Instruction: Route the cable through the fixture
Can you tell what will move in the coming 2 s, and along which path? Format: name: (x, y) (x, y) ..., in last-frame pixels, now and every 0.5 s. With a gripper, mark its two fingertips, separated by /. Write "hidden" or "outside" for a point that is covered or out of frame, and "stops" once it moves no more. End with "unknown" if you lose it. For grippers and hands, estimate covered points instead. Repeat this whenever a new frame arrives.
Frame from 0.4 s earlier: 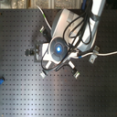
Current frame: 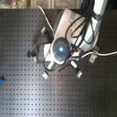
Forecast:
white cable with tape marks: (68, 54) (69, 54) (69, 53) stops
robot's right gripper: (61, 54)/(62, 54) (64, 53)/(65, 53) (65, 51)/(65, 51) (65, 50)/(66, 50) (65, 50)/(66, 49)

